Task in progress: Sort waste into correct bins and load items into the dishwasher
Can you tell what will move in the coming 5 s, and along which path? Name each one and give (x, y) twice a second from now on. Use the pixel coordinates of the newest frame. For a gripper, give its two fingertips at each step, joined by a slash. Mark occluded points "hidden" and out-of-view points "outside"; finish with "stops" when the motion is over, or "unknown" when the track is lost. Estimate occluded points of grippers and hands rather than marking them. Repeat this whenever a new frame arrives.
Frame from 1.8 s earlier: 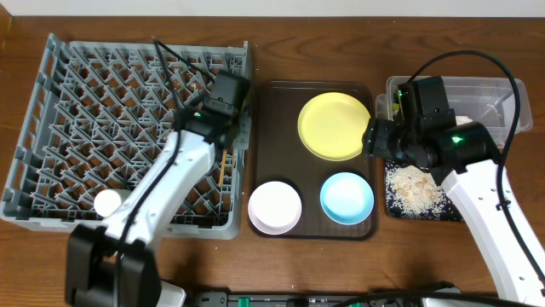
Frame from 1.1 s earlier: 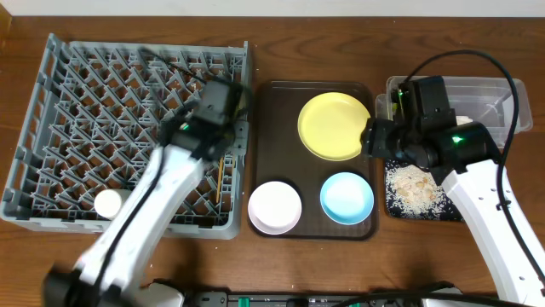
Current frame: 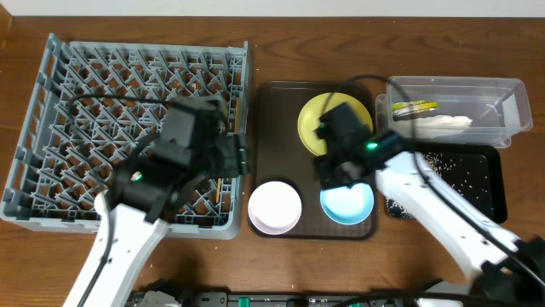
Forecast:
light blue bowl: (347, 198) (347, 198) (348, 198) (349, 201) (321, 174) (219, 109) (187, 73) (202, 69) (209, 77) (216, 85) (220, 94)
robot's left gripper: (220, 151)/(253, 149) (301, 176)/(326, 187) (326, 188)/(340, 195) (331, 195)/(332, 196) (311, 174)/(312, 175) (172, 103)/(174, 103) (174, 65)/(175, 65) (178, 69)/(179, 69) (188, 71)/(192, 72) (208, 71)/(219, 77) (232, 73)/(250, 82)
robot's right gripper: (321, 175)/(336, 172) (430, 142)/(456, 160) (449, 139)/(482, 172) stops

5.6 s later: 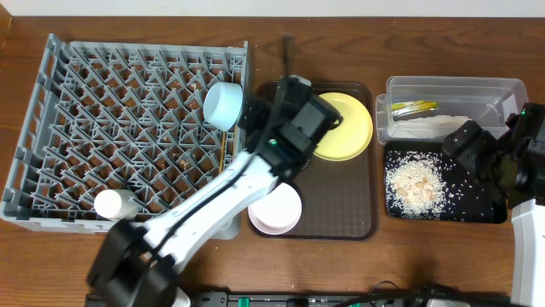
pale pink bowl: (274, 207) (274, 207) (287, 206) (307, 209) (307, 209) (310, 211) (304, 202) (281, 177) (174, 120) (179, 134) (189, 136)
robot's left gripper: (248, 100)/(281, 110) (274, 176)/(292, 178) (305, 209)/(306, 210) (325, 185)/(342, 195) (274, 197)/(294, 205) (287, 205)/(296, 209) (290, 209)/(292, 209) (249, 164)/(251, 164) (156, 125)/(158, 125) (164, 131)/(165, 131) (175, 138)/(176, 139)

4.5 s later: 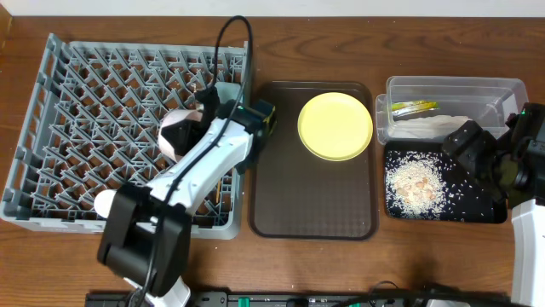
pale pink bowl: (179, 134) (189, 136) (189, 141) (195, 142) hidden hidden (217, 169) stops
yellow plate: (335, 126) (335, 126) (335, 126) (335, 126) (335, 126) (335, 126) (335, 126) (335, 126) (335, 126) (335, 126) (320, 134)
robot's left gripper: (164, 131)/(165, 131) (175, 138)/(176, 139) (170, 149)/(172, 149) (179, 156)/(181, 156) (192, 181)/(199, 180) (201, 201)/(224, 198) (216, 159)/(247, 152) (160, 136)/(197, 122) (133, 142)/(170, 123) (132, 148)/(169, 128) (132, 149)/(169, 131)
robot's right gripper: (448, 139)/(481, 172) (448, 139)/(481, 172) (448, 139)/(481, 172) (448, 139)/(481, 172) (448, 139)/(481, 172) (448, 139)/(481, 172) (448, 139)/(481, 172) (455, 125)/(485, 160) (401, 129)/(433, 157) (344, 149)/(360, 161) (349, 156)/(349, 156)

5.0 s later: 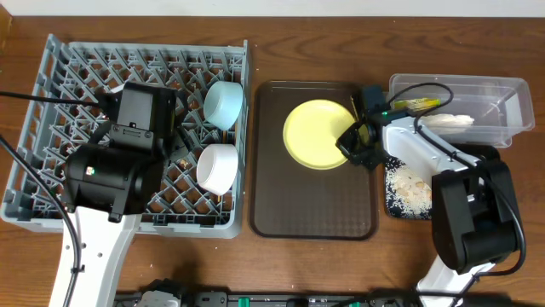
yellow plate: (320, 134) (301, 125) (302, 106) (285, 117) hidden hidden hidden hidden (198, 135) stops
robot's left gripper: (132, 149)/(169, 131) (171, 132)/(208, 120) (234, 121)/(265, 118) (249, 124)/(254, 125) (143, 108)/(149, 107) (168, 114)/(173, 115) (174, 119)/(179, 119) (162, 127)/(186, 131) (164, 129)/(203, 134) (167, 129)/(215, 130) (139, 152)/(192, 154)
robot's right gripper: (349, 156)/(349, 156) (338, 131)/(338, 131) (343, 106)/(343, 106) (320, 113)/(338, 107) (323, 119)/(355, 112) (327, 123)/(361, 117) (327, 123)/(362, 118) (328, 125)/(362, 121) (328, 125)/(362, 120) (339, 123)/(378, 113) (358, 137)/(401, 120)

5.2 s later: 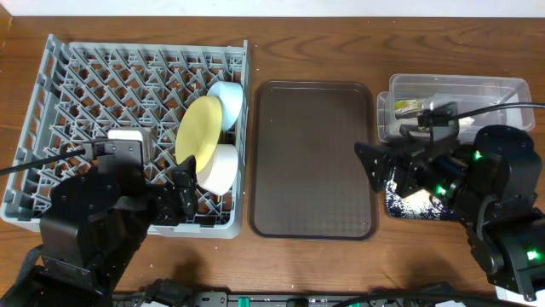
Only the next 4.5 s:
robot's left gripper: (140, 157)/(193, 159) (140, 158)/(193, 159) (142, 158)/(194, 160) (142, 158)/(194, 160) (142, 158)/(194, 160) (142, 158)/(194, 160) (127, 153)/(180, 150) (108, 156)/(153, 143) (128, 174)/(169, 166) (145, 180)/(182, 171)
robot's right gripper: (357, 147)/(399, 133) (395, 147)/(449, 133) (408, 170)/(461, 165) (393, 175)/(441, 168) (389, 178)/(436, 171) stops

